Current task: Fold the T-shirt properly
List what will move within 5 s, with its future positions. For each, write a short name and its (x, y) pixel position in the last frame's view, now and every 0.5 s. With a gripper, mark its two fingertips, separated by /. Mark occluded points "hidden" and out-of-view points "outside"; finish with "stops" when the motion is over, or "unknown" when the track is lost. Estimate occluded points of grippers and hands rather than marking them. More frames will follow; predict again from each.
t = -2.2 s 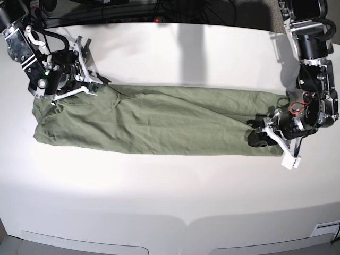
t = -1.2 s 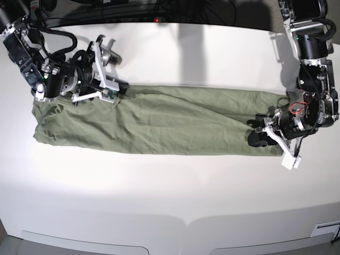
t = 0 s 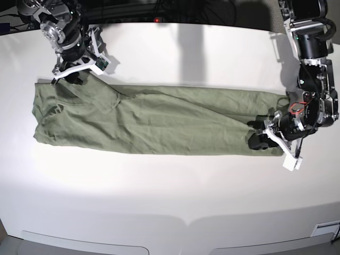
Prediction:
olive green T-shirt: (154, 118) (155, 119) (154, 117) (147, 108) (147, 108) (147, 108) (147, 108) (147, 108) (147, 108) (147, 108) (150, 106)
robot's left gripper: (255, 145)/(250, 144) (255, 145)/(250, 144) (255, 144)/(250, 144) (254, 137)/(249, 137) (268, 145)/(262, 143) (277, 136)/(264, 131) (272, 124)/(260, 120) (267, 123)/(263, 121) (269, 121)/(269, 121) (268, 120)/(268, 120) (282, 130)/(281, 130)
robot's right gripper: (92, 66)/(82, 81) (81, 76)/(81, 77) (70, 73)/(70, 74) (57, 73)/(56, 73) (58, 72)/(58, 73) (61, 71)/(60, 71) (60, 71)/(60, 71) stops

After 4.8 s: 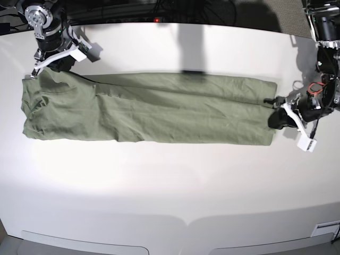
olive green T-shirt: (147, 108) (155, 103) (152, 100) (149, 96) (148, 94) (149, 94) (150, 95) (151, 95) (152, 96) (152, 97) (153, 99)
robot's left gripper: (271, 124)/(271, 124) (286, 107)/(285, 107) (277, 103)/(277, 103) (275, 81)/(274, 81) (267, 77)/(266, 76) (284, 80)/(274, 74) (257, 100)/(247, 96) (224, 85)/(214, 79) (213, 70)/(205, 65) (214, 72)/(206, 67) (219, 81)/(210, 76)
robot's right gripper: (58, 69)/(58, 69) (58, 69)/(58, 69) (57, 66)/(57, 67) (57, 60)/(57, 61) (67, 56)/(66, 56) (67, 56)/(66, 56) (65, 64)/(65, 64) (63, 99)/(62, 100) (68, 114)/(68, 115) (66, 115)/(66, 116) (65, 77)/(61, 88)

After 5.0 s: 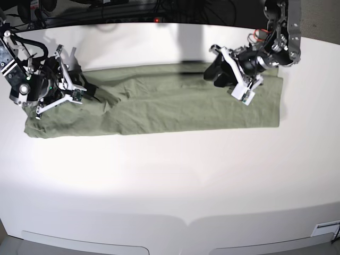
robot's left gripper: (219, 81)/(210, 76) (222, 86)/(213, 81) stops
robot's right gripper: (65, 77)/(61, 88) (89, 103)/(83, 114) (79, 133)/(72, 140) (69, 112)/(62, 116) (87, 107)/(83, 109) (94, 120)/(91, 123) (95, 111)/(91, 113) (92, 119)/(92, 119) (79, 120)/(74, 123) (84, 87)/(80, 90) (75, 83)/(70, 86)

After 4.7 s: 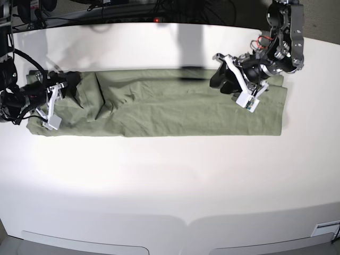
robot's right gripper: (78, 83)/(73, 87) (78, 90)/(73, 93) (92, 89)/(86, 91) (92, 90)/(92, 90) (80, 114)/(80, 114) (46, 103)/(46, 103) (40, 79)/(40, 79) (58, 51)/(58, 51) (55, 37)/(55, 37) (54, 43)/(54, 43) (28, 90)/(28, 91)

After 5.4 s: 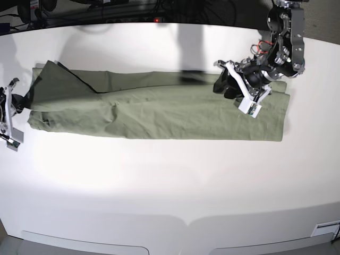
olive green T-shirt: (157, 105) (158, 105) (158, 106) (158, 106) (158, 106) (158, 106) (158, 106) (158, 106) (158, 106) (167, 111) (172, 114)
robot's left gripper: (226, 92)/(216, 87) (226, 92)/(216, 87) (226, 92)/(217, 87) (226, 92)/(217, 87) (226, 92)/(217, 87) (226, 92)/(217, 87) (226, 92)/(217, 87) (226, 92)/(217, 87) (226, 93)/(217, 88) (238, 100)/(228, 96) (248, 111)/(238, 108)
robot's right gripper: (26, 105)/(26, 106) (38, 133)/(37, 133) (37, 129)/(36, 130) (46, 120)/(46, 121) (60, 118)/(60, 119) (70, 133)/(70, 134) (69, 131)/(66, 134) (71, 174)/(68, 177) (85, 138)/(81, 140) (97, 120)/(93, 122) (101, 140)/(96, 142)

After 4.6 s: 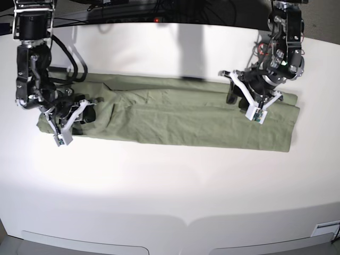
olive green T-shirt: (168, 112) (172, 115) (174, 116) (175, 117) (178, 125) (180, 129) stops
robot's left gripper: (241, 102)/(231, 98) (248, 111)/(238, 108) (248, 110)/(238, 106) (248, 110)/(238, 106) (250, 111)/(240, 108) (253, 142)/(242, 138) (270, 153)/(245, 145) (282, 152)/(258, 142) (303, 157)/(281, 149) (316, 130)/(300, 127) (303, 114)/(289, 116)
robot's right gripper: (100, 121)/(96, 123) (100, 142)/(95, 144) (108, 155)/(104, 158) (98, 108)/(93, 109) (105, 129)/(100, 130) (103, 145)/(98, 146) (97, 167)/(92, 169) (90, 146)/(70, 156) (95, 150)/(75, 163) (98, 141)/(78, 155) (101, 139)/(81, 153)

